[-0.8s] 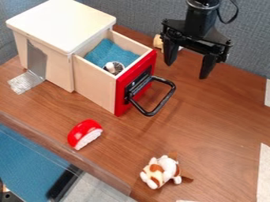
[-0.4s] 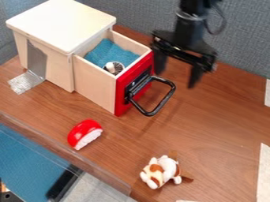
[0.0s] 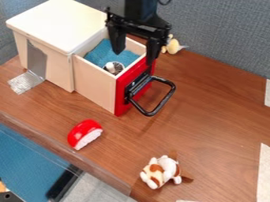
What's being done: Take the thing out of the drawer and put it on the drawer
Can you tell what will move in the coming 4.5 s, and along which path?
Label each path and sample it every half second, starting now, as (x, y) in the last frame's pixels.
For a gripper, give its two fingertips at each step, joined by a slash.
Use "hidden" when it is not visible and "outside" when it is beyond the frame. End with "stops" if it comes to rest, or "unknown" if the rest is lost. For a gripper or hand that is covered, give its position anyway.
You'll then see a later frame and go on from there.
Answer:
white toy mushroom: (114, 71) (114, 71) (114, 71) (114, 71) (113, 69) (114, 53) (91, 25) (63, 19) (56, 24) (57, 24)
black robot gripper: (118, 54)/(149, 65) (94, 55)/(123, 65) (89, 59)/(116, 70) (92, 65)/(115, 74) (104, 69)/(116, 72) (108, 57)/(118, 58) (86, 29)/(95, 30) (59, 23)/(67, 22) (45, 19)/(59, 21) (36, 13)/(67, 15)

